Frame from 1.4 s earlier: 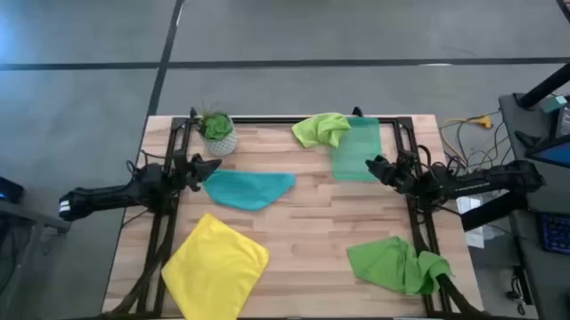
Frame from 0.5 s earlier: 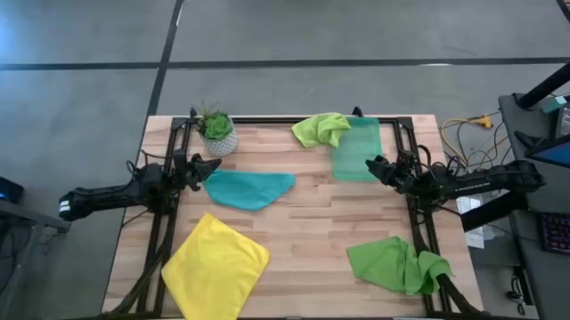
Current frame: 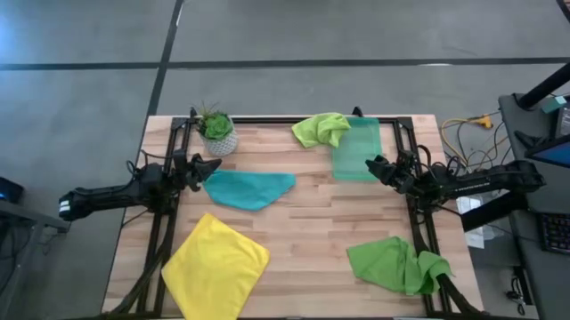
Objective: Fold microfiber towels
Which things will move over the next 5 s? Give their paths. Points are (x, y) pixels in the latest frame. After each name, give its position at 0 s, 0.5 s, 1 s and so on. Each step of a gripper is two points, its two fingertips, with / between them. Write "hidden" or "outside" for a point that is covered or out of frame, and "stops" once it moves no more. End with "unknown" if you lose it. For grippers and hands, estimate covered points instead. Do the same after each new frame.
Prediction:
robot's left gripper: (227, 164)/(227, 164) (227, 164)/(227, 164) (227, 164)/(227, 164) (225, 162)/(225, 162) (179, 139)/(179, 139) (165, 127)/(165, 127) (240, 150)/(240, 150) (241, 196)/(241, 196) (245, 204)/(245, 204) (237, 186)/(237, 186) (237, 183)/(237, 183)
robot's right gripper: (365, 161)/(365, 161) (365, 161)/(365, 161) (365, 161)/(365, 161) (368, 160)/(368, 160) (380, 145)/(380, 145) (419, 111)/(419, 111) (367, 148)/(367, 148) (360, 217)/(360, 217) (332, 209)/(332, 209) (301, 197)/(301, 190) (291, 192)/(289, 182)

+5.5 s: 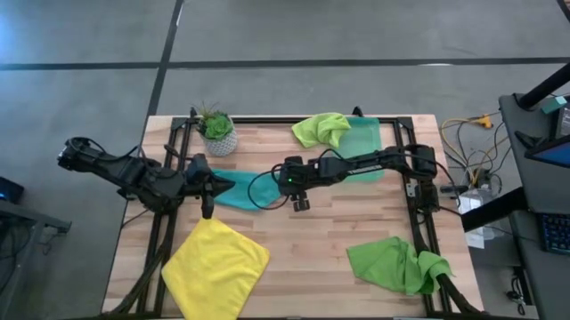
teal microfiber towel: (246, 188) (246, 188) (248, 188) (252, 188) (262, 189) (266, 189) (266, 189) (273, 180) (281, 175) (284, 174) (289, 162)
robot's left gripper: (236, 184)/(236, 184) (236, 184)/(236, 184) (236, 184)/(236, 184) (241, 186)/(241, 186) (270, 187)/(273, 193) (282, 181)/(291, 191) (263, 174)/(272, 180) (244, 179)/(251, 184) (234, 178)/(240, 181) (263, 183)/(266, 186) (277, 177)/(280, 180)
robot's right gripper: (287, 192)/(286, 182) (287, 190)/(286, 181) (291, 187)/(291, 186) (294, 185)/(294, 185) (294, 178)/(294, 178) (291, 177)/(291, 177) (289, 173)/(289, 173) (290, 168)/(290, 168) (295, 157)/(295, 157) (290, 152)/(290, 152) (288, 132)/(288, 132)

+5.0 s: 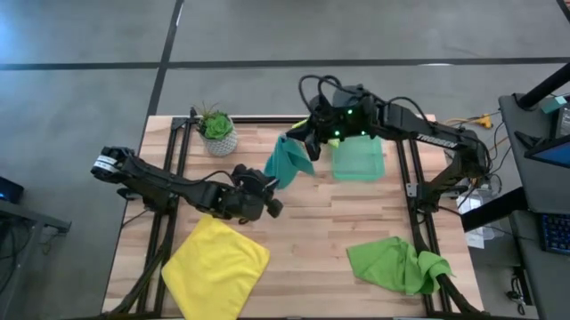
teal microfiber towel: (289, 162) (293, 146) (297, 134) (299, 130) (296, 129) (295, 124) (267, 135) (240, 185) (232, 160) (233, 140) (232, 137)
robot's left gripper: (277, 177)/(280, 180) (293, 172)/(298, 180) (291, 156)/(299, 167) (290, 139)/(300, 149) (278, 135)/(291, 144) (260, 120)/(261, 120) (238, 124)/(238, 124) (238, 151)/(238, 151) (225, 129)/(225, 129) (219, 113)/(219, 113) (219, 106)/(219, 106)
robot's right gripper: (288, 132)/(288, 132) (295, 115)/(295, 115) (301, 98)/(301, 98) (302, 99)/(302, 99) (305, 94)/(305, 94) (315, 98)/(315, 98) (327, 118)/(327, 118) (311, 169)/(311, 169) (282, 171)/(284, 160) (255, 170)/(264, 146) (243, 166)/(255, 144)

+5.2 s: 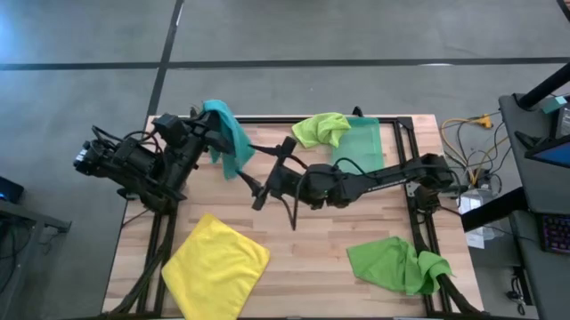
teal microfiber towel: (229, 139) (243, 147) (257, 155) (273, 170) (291, 196) (304, 200) (299, 192) (297, 195) (300, 264) (297, 245) (297, 237)
robot's left gripper: (217, 103)/(217, 103) (214, 97)/(214, 97) (208, 112)/(208, 112) (232, 160)/(232, 160) (273, 190)/(273, 190) (267, 208)/(267, 208) (269, 179)/(269, 179) (264, 215)/(264, 215) (263, 234)/(263, 234) (271, 218)/(271, 218) (275, 199)/(276, 203)
robot's right gripper: (237, 167)/(249, 144) (244, 139)/(250, 131) (285, 141)/(285, 141) (318, 178)/(318, 178) (320, 183)/(320, 183) (345, 197)/(345, 197) (338, 176)/(338, 176) (344, 199)/(344, 199) (352, 228)/(352, 228) (340, 210)/(340, 210) (329, 201)/(329, 201)

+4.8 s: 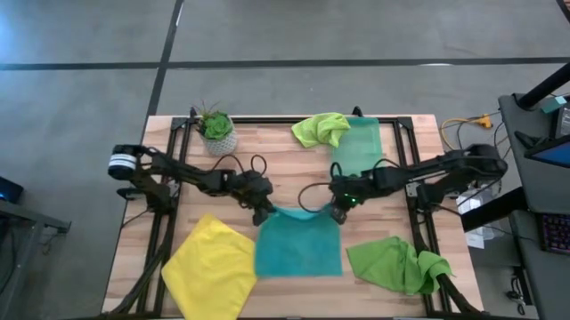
teal microfiber towel: (298, 243) (296, 229) (296, 224) stops
yellow microfiber towel: (215, 268) (215, 268) (215, 268) (215, 268) (215, 268) (213, 269) (209, 270) (205, 271) stops
robot's left gripper: (276, 209)/(276, 209) (270, 188)/(273, 198) (264, 186)/(270, 195) (261, 195)/(265, 201) (263, 199)/(264, 199) (239, 239)/(239, 239) (214, 241)/(214, 241) (234, 238)/(234, 238) (251, 248)/(250, 250) (257, 251)/(252, 263) (263, 249)/(259, 259)
robot's right gripper: (332, 205)/(332, 205) (333, 192)/(334, 191) (330, 191)/(332, 187) (322, 220)/(324, 217) (324, 235)/(325, 231) (331, 244)/(332, 240) (335, 238)/(336, 235) (337, 259)/(337, 255) (334, 271)/(333, 262) stops

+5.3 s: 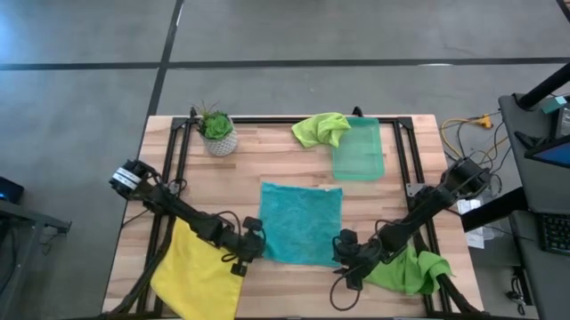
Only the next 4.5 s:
robot's left gripper: (260, 252)/(259, 256) (258, 256)/(258, 256) (255, 257)/(255, 257) (253, 261)/(253, 261) (259, 243)/(259, 243) (266, 222)/(266, 222) (266, 211)/(266, 211) (268, 206)/(268, 206) (267, 200)/(268, 202) (267, 195)/(270, 206)
robot's right gripper: (333, 272)/(332, 260) (333, 270)/(332, 260) (340, 264)/(340, 264) (344, 271)/(344, 271) (343, 250)/(343, 250) (341, 235)/(341, 235) (340, 221)/(340, 221) (344, 214)/(344, 214) (343, 203)/(344, 201) (341, 201)/(344, 194)

